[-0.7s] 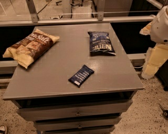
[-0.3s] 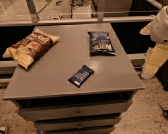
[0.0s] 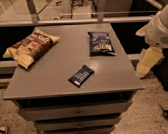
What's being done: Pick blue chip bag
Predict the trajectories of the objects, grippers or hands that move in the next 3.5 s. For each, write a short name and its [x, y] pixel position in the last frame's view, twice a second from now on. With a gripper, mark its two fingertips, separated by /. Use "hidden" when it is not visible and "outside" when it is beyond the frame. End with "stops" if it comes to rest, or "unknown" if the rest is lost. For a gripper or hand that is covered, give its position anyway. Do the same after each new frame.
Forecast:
blue chip bag: [101, 43] [101, 43] [101, 43] [101, 43] [101, 42] [101, 40] [101, 36] [100, 33]
robot gripper: [139, 76]/[136, 34] [123, 66]/[128, 30] [111, 57]/[120, 29] [104, 54]/[117, 32] [101, 51]/[112, 35] [101, 47]/[108, 37] [101, 41]/[106, 34] [101, 37]/[105, 31]

